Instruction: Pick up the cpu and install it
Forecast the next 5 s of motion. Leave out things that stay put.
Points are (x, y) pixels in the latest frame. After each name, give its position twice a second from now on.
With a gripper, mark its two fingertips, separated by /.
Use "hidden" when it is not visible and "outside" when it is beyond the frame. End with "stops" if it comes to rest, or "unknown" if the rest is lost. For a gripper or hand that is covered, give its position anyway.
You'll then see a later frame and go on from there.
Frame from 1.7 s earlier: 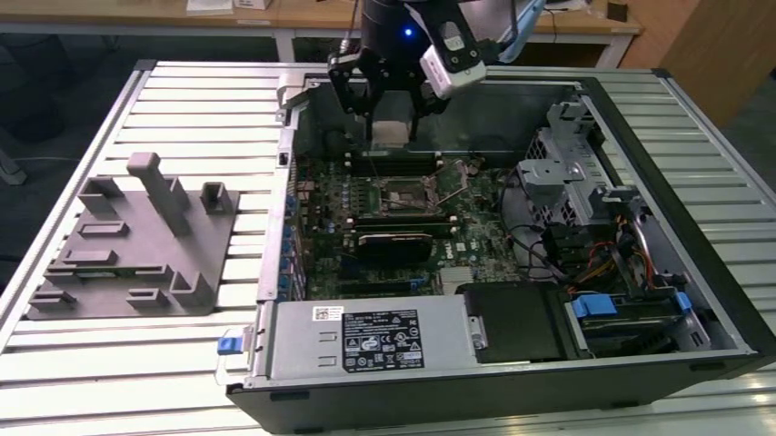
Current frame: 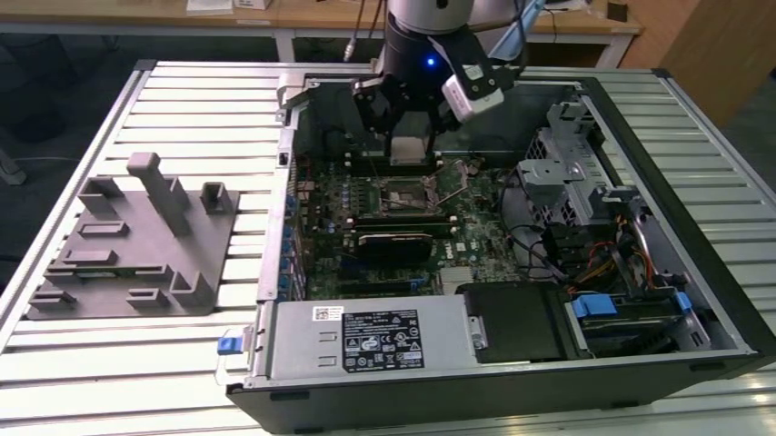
gripper: (423, 151)/(389, 152) (423, 156)/(388, 156) (423, 159)/(389, 160) (423, 162)/(390, 162) stops

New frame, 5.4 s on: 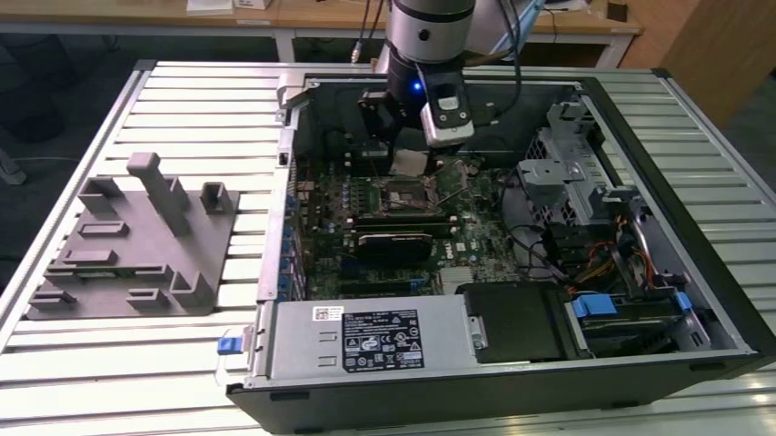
gripper: (426, 168)/(394, 161) (426, 170)/(395, 161) (426, 171)/(396, 160) (426, 173)/(397, 160) (426, 175)/(399, 160) (426, 177)/(400, 161) (425, 179)/(402, 161) (425, 182)/(403, 163) (424, 184)/(405, 164) stops

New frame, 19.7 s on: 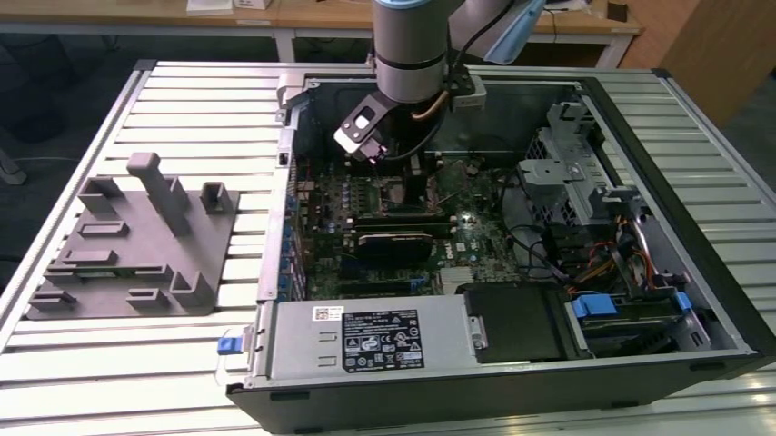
gripper: (411, 203)/(406, 177) (410, 200)/(407, 182) (409, 196)/(408, 187) stops

